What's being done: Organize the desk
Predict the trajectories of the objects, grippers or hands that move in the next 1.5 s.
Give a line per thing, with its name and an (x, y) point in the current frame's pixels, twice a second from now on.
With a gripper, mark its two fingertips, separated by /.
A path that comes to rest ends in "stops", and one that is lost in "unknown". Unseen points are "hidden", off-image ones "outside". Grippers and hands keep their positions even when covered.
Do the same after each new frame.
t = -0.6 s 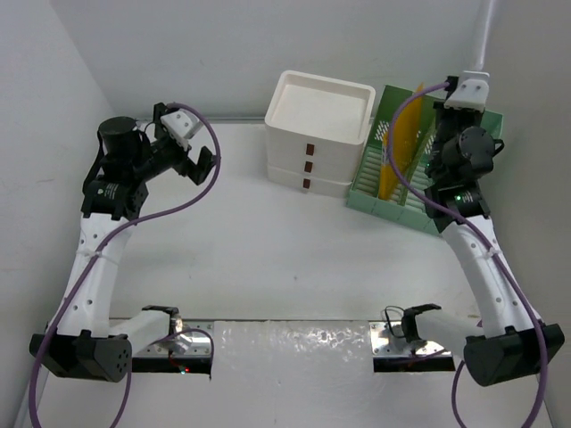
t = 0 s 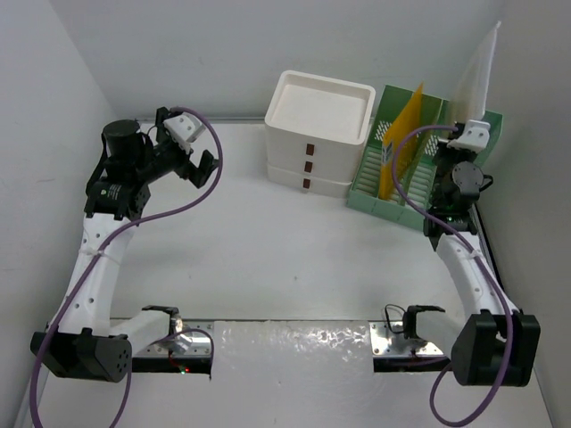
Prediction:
translucent white folder: (469, 96) (458, 130) (451, 153) (451, 154)
robot's left gripper: (193, 132)/(221, 161) (194, 135)/(221, 163) (175, 142)/(208, 159) (162, 198)/(195, 207)
robot's right gripper: (455, 129)/(457, 129) (434, 150)/(453, 155) (438, 156)/(474, 170) (419, 235)/(450, 252)

